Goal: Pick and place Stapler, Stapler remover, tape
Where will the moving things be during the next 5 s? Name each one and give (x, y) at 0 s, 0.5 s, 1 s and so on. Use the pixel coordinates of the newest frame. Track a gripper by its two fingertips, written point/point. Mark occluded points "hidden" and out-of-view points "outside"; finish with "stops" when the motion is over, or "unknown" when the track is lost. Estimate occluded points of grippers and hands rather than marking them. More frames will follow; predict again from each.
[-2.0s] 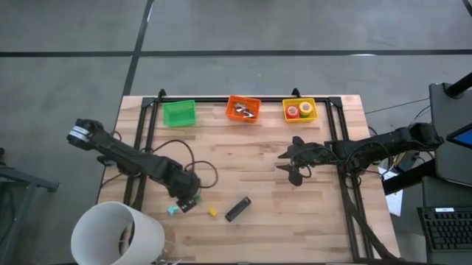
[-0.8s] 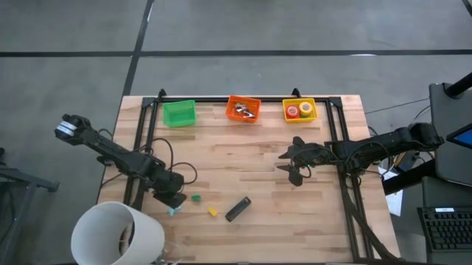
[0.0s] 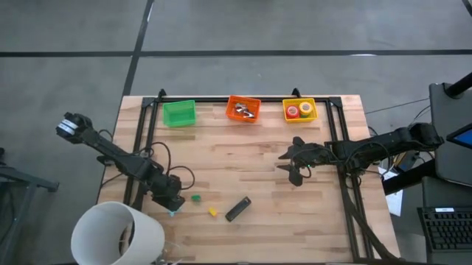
teal staple remover: (173, 211) (174, 211) (178, 209) (187, 193) (198, 167) (209, 142) (225, 122) (239, 110) stops
robot's left gripper: (168, 209)/(173, 211) (169, 210)/(173, 213) (171, 212)/(171, 212) (189, 198)/(189, 198) (200, 171)/(200, 171) (209, 146)/(209, 146) (225, 127)/(225, 127) (239, 109)/(239, 109) (239, 111)/(241, 112) (252, 126)/(255, 129) (255, 160)/(257, 164)
robot's right gripper: (278, 166)/(279, 159) (278, 166)/(279, 160) (278, 165)/(278, 160) (278, 165)/(278, 160) (278, 164)/(278, 161) (277, 163)/(277, 160) (277, 164)/(278, 161) (277, 164)/(278, 161) (278, 164)/(278, 161) (279, 161)/(279, 161) (294, 162)/(294, 162)

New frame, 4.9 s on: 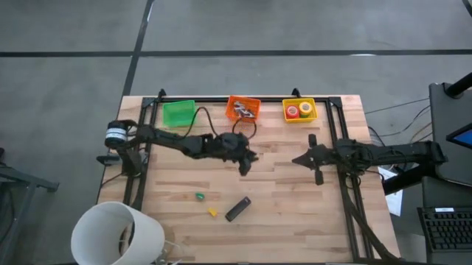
black stapler: (238, 209) (238, 209) (238, 209) (238, 209) (238, 209) (238, 209) (238, 208) (230, 187) (222, 166) (210, 144) (192, 121)
robot's left gripper: (256, 153)/(258, 157) (254, 177)/(256, 182) (246, 195)/(248, 201) (242, 191)/(247, 200) (242, 194)/(248, 204) (243, 200)/(248, 209) (242, 200)/(246, 208) (243, 194)/(246, 200) (232, 170)/(236, 175) (206, 135)/(211, 139) (185, 114)/(190, 117)

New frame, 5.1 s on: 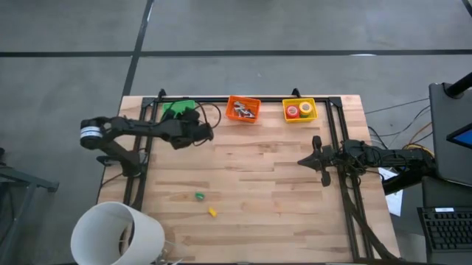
robot's left gripper: (185, 113)/(190, 115) (190, 105)/(194, 108) (186, 104)/(189, 107) (185, 102)/(189, 106) (184, 102)/(188, 107) (184, 102)/(190, 107) (192, 108)/(199, 113) (215, 140)/(219, 148) (218, 163)/(219, 172) (214, 178)/(215, 187) (207, 186)/(207, 195)

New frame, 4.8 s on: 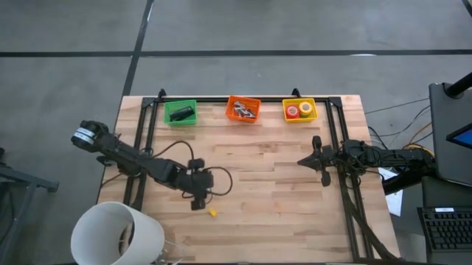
robot's left gripper: (211, 183)/(212, 192) (203, 190)/(202, 199) (198, 192)/(197, 201) (199, 192)/(199, 200) (205, 190)/(205, 194) (205, 191)/(205, 195) (205, 189)/(207, 197) (207, 188)/(207, 191) (204, 152)/(207, 154) (197, 124)/(200, 126) (187, 114)/(191, 115)

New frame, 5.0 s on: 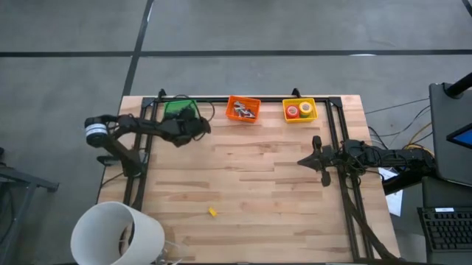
black stapler: (181, 113) (181, 114) (191, 117) (218, 138) (228, 167) (229, 167) (228, 167) (218, 150) (201, 125) (193, 117) (191, 116)
green plastic basket: (181, 113) (181, 113) (189, 115) (218, 135) (228, 164) (229, 165) (229, 164) (219, 148) (200, 124) (192, 116) (189, 116)
robot's left gripper: (187, 114)/(191, 115) (185, 112)/(191, 113) (192, 117)/(199, 119) (216, 143)/(221, 149) (222, 171)/(223, 180) (232, 172)/(233, 182) (229, 176)/(230, 185) (227, 169)/(227, 169) (213, 136)/(214, 136) (205, 121)/(206, 121) (201, 117)/(208, 118)

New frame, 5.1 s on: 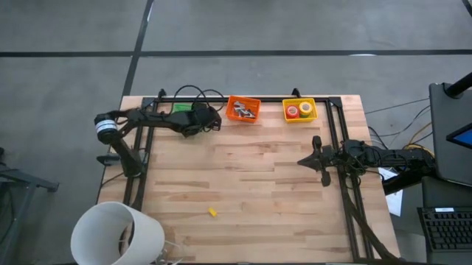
small yellow stapler: (212, 212) (212, 212) (212, 212) (212, 212) (211, 214) hidden hidden (219, 175) (216, 150) hidden hidden
robot's left gripper: (201, 116)/(209, 117) (216, 131)/(223, 137) (219, 187)/(218, 199) (215, 202)/(213, 213) (215, 209)/(212, 219) (215, 210)/(214, 218) (215, 211)/(215, 214) (221, 183)/(222, 186) (218, 149)/(220, 152) (203, 120)/(206, 122) (195, 111)/(198, 112)

